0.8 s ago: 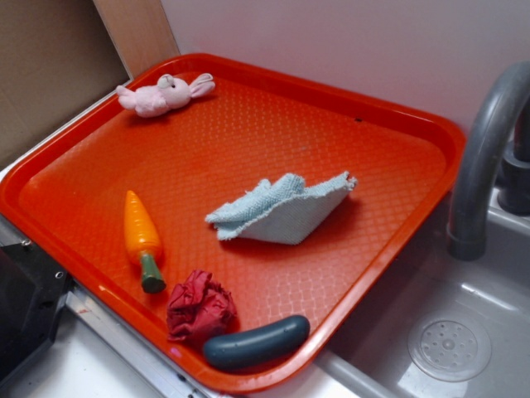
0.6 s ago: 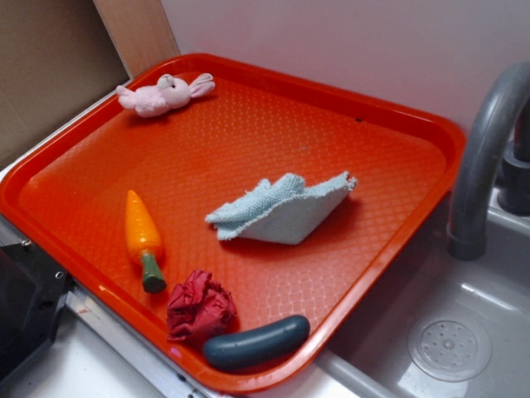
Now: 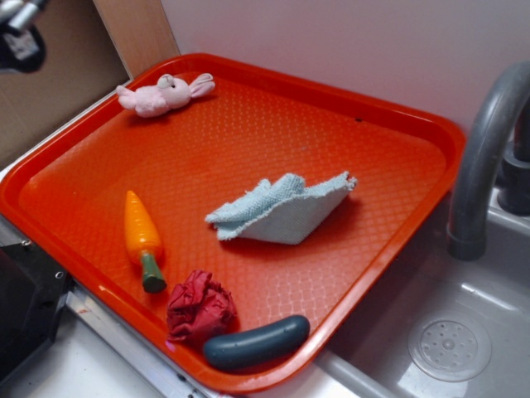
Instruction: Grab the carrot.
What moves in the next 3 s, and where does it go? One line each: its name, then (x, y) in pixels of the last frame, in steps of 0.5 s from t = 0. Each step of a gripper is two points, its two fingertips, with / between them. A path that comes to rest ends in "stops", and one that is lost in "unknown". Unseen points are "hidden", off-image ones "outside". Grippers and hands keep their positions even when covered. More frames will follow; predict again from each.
orange toy carrot: (142, 238) (142, 238) (142, 238) (136, 244) (130, 221) (124, 190) (121, 171)
robot's right gripper: outside/(21, 48) (34, 149)/(109, 124) (92, 207)/(162, 184) (111, 243)/(178, 225) (122, 254)/(179, 239) (123, 254)/(169, 244) (140, 105)/(177, 110)

